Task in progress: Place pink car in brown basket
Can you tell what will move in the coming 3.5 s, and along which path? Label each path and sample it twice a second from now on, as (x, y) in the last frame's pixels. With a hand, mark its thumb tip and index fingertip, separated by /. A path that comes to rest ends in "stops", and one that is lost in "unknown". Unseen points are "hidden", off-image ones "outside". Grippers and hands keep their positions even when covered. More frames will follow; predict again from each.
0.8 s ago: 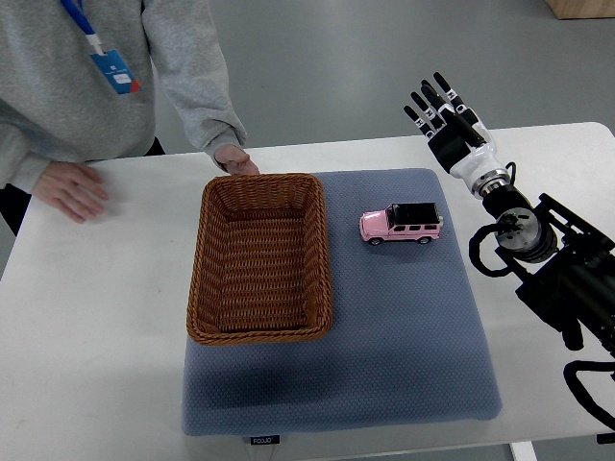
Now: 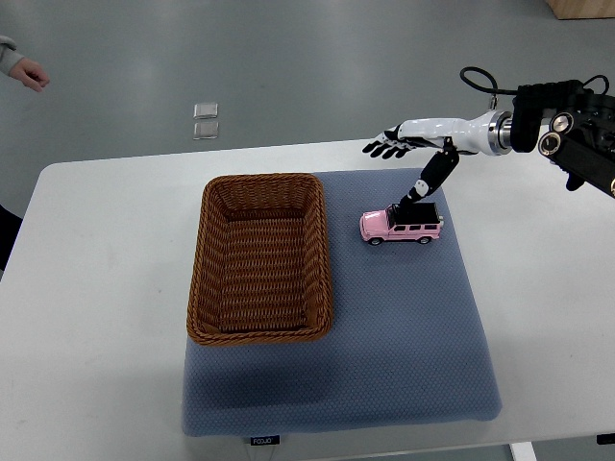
pink toy car: (401, 224) (401, 224) (391, 214) (368, 189) (344, 164) (315, 193) (287, 221) (263, 244)
black and white robot hand: (405, 202)/(371, 155) (408, 227)/(377, 183) (401, 232)/(371, 191) (377, 203)/(346, 169) (354, 175)/(320, 146) (321, 182)/(293, 144) (289, 188)/(266, 141) (262, 194)/(244, 139)

